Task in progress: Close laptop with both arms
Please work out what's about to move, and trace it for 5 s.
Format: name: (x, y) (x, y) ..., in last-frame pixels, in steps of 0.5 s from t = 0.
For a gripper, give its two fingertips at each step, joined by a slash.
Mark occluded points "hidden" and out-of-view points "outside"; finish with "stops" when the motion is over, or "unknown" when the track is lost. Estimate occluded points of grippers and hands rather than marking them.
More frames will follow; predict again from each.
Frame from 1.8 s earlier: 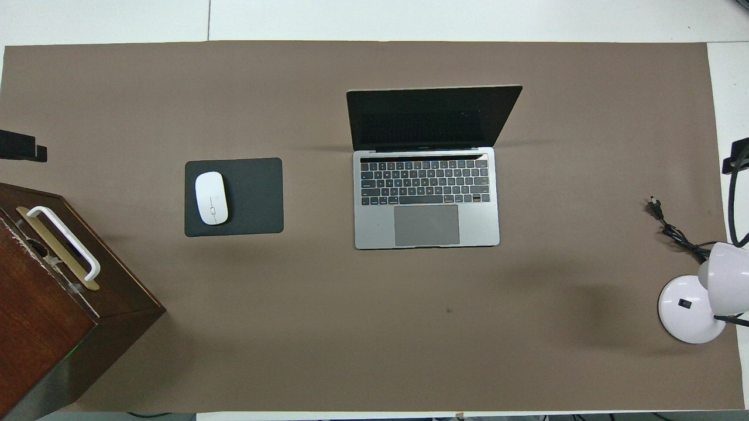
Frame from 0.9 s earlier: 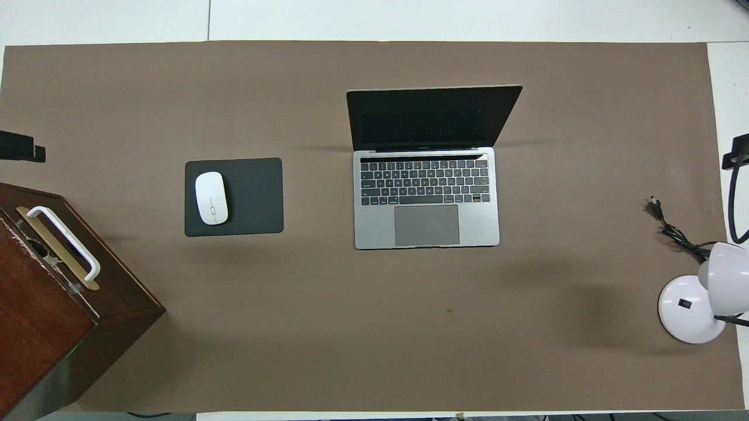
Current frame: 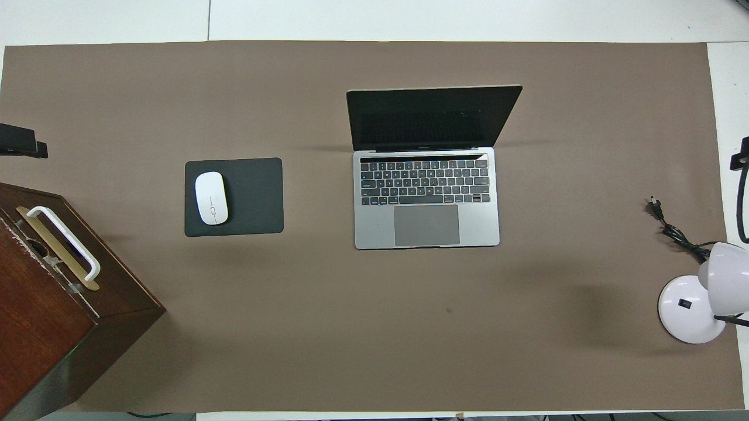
robot's left gripper: (39, 149)/outside (47, 150)/outside (22, 155)/(19, 155) (18, 141)/(17, 142) (45, 135)/(45, 135) (115, 145)/(115, 145) (191, 172)/(191, 172) (252, 192)/(251, 192) (306, 213)/(306, 213) (333, 216)/(332, 216) (347, 219)/(346, 219)
robot's right gripper: outside/(738, 162) outside/(743, 152) outside/(743, 136) outside outside outside outside (743, 71)/(743, 71) (672, 17)/(671, 17) (559, 20)/(559, 20) (485, 31)/(485, 31)

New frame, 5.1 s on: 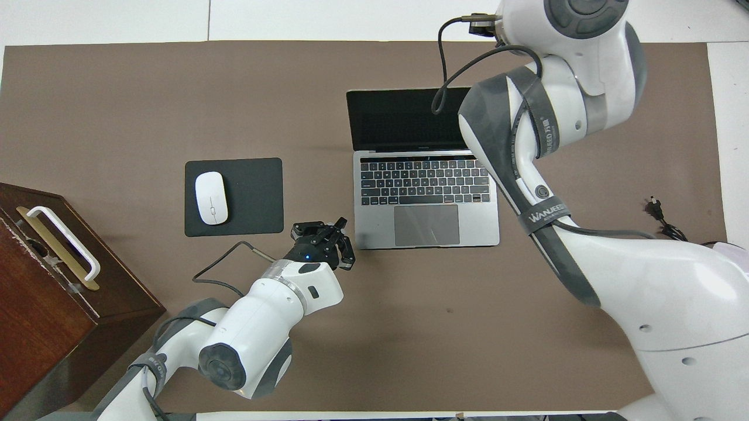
robot's left gripper: (348, 220)/(348, 219) (359, 219)/(359, 219) (363, 224)/(363, 224) stops
robot's right gripper: (479, 32)/(478, 32) (465, 36)/(464, 35) (465, 30)/(464, 29) outside outside outside outside (419, 4)/(419, 4) (423, 11)/(423, 11) (420, 27)/(419, 27) (411, 48)/(411, 48)

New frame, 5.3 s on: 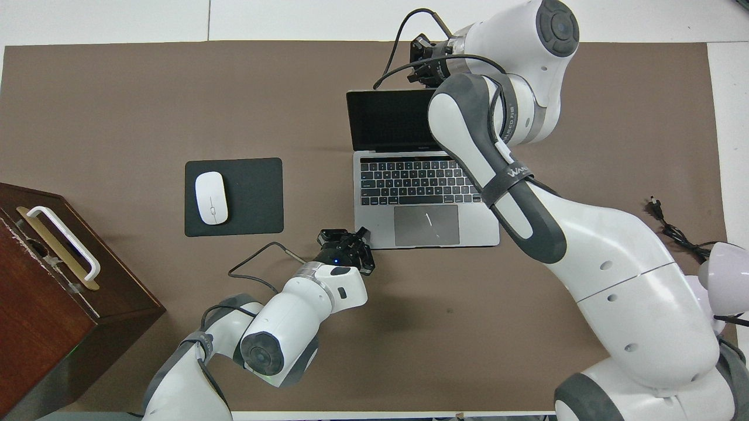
silver laptop: (429, 166) (429, 174) (429, 181) (429, 184) (429, 187) (429, 194) stops
robot's right gripper: (412, 78)/(411, 78) (413, 97)/(412, 97) (412, 104)/(412, 103) (416, 106)/(416, 106) (413, 111)/(412, 111) (413, 128)/(413, 128) (411, 144)/(410, 143) (418, 157)/(418, 157) (434, 172)/(434, 172) (437, 178)/(437, 178) (440, 184)/(440, 184)

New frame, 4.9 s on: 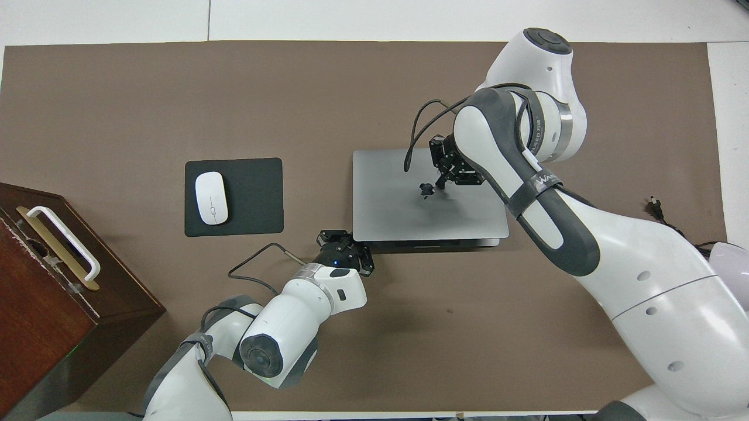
robot's left gripper: (364, 229)/(364, 229) (364, 229)/(364, 229) (364, 229)/(364, 229) (364, 229)/(364, 229) (364, 229)/(364, 229) (348, 226)/(348, 226) (307, 236)/(306, 235) (235, 242)/(232, 241) (189, 233)/(143, 227) (123, 222)/(70, 225) (82, 202)/(27, 210)
robot's right gripper: (440, 184)/(440, 183) (441, 185)/(440, 185) (442, 180)/(442, 180) (521, 130)/(521, 130) (618, 103)/(618, 103) (684, 92)/(645, 92) (719, 112)/(656, 111) (708, 137)/(652, 132) (721, 142)/(662, 137) (725, 143)/(666, 138) (728, 143)/(669, 137)

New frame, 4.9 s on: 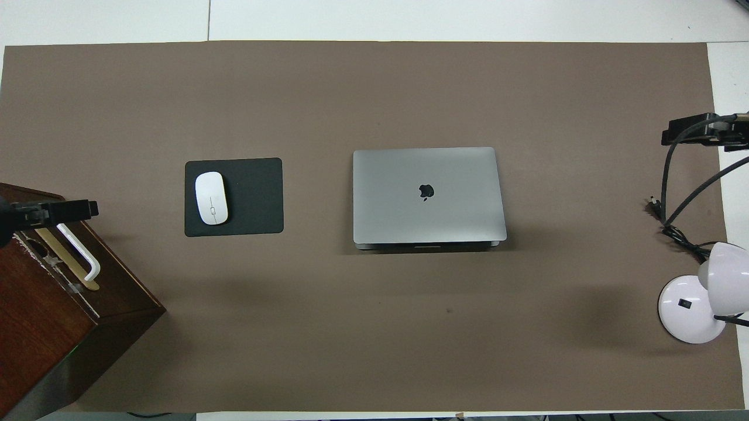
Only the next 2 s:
robot's left gripper: (90, 207)/(35, 214) (53, 181)/outside (31, 182)/outside (43, 187)/outside (42, 183)/outside

